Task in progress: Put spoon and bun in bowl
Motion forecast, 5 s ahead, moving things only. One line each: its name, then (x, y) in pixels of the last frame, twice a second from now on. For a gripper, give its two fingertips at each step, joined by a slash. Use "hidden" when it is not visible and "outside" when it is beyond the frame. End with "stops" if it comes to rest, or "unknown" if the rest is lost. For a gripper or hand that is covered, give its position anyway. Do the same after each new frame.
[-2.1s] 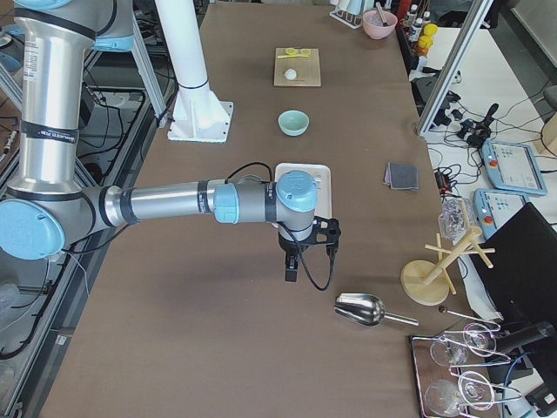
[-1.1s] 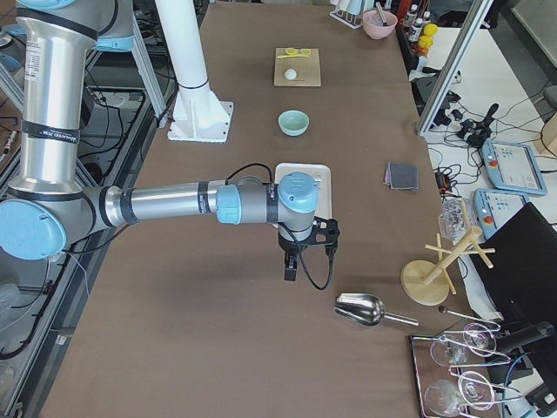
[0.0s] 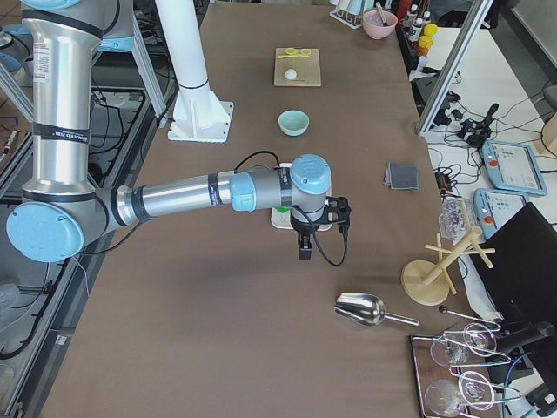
white spoon: hidden hidden (302, 181) (302, 181) (302, 181) (302, 181) (306, 178) (311, 158) (313, 143) (313, 132) (311, 126)
robot's left gripper: outside (335, 6)/(332, 15) (337, 12)/(334, 20) (337, 13)/(334, 21) (334, 23)/(330, 30) (334, 25)/(329, 32) (334, 25)/(330, 32) (327, 40)/(322, 47) (305, 61)/(299, 69) (296, 65)/(290, 72) (291, 70)/(285, 77)
robot's right gripper: (303, 226)/(304, 254) (320, 202)/(329, 227) (324, 175)/(331, 195) (306, 170)/(314, 187) (301, 174)/(308, 189) (304, 179)/(307, 186) (310, 177)/(311, 180) (317, 156)/(318, 159) (320, 141)/(320, 145) (319, 133)/(319, 136) (316, 125)/(316, 128)

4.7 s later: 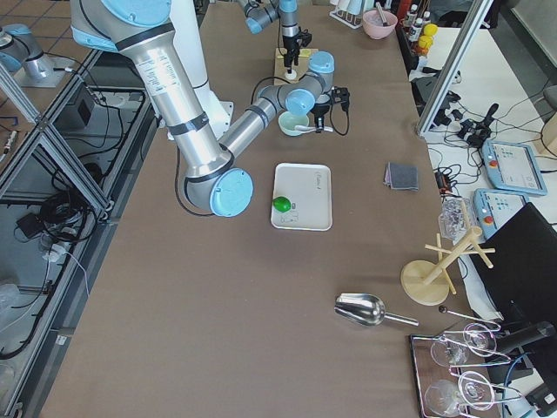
white spoon: (312, 129) (310, 124) (308, 119) (298, 117) (293, 116) (295, 119) (297, 122) (298, 124) hidden hidden hidden
robot's left gripper: (293, 67)/(287, 75) (289, 74)/(286, 77) (289, 73)/(288, 74) (300, 72)/(299, 73) (305, 69)/(304, 70) (306, 69)/(305, 70) (305, 73)/(305, 74) (295, 92)/(295, 93) (298, 108)/(297, 109) (301, 110)/(300, 112) (304, 100)/(301, 108)
robot's right gripper: (317, 129)/(318, 132) (315, 124)/(316, 127) (314, 119)/(314, 122) (307, 116)/(307, 119) (299, 114)/(299, 117) (303, 115)/(303, 118) (309, 104)/(308, 119) (314, 126)/(315, 144) (319, 136)/(323, 155) (324, 144)/(329, 163) (331, 149)/(335, 169)

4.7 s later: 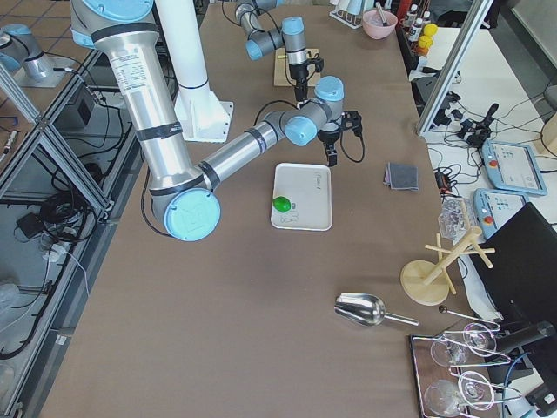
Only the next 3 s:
robot's left gripper: (304, 105)/(301, 111) (304, 100)/(301, 107) (305, 95)/(302, 103) (323, 50)/(317, 59) (339, 3)/(333, 13) outside outside
robot's right gripper: (326, 146)/(330, 165) (333, 151)/(337, 172) (332, 164)/(338, 184) (328, 197)/(337, 218) (324, 222)/(333, 245) (323, 239)/(329, 265) (318, 259)/(321, 288)

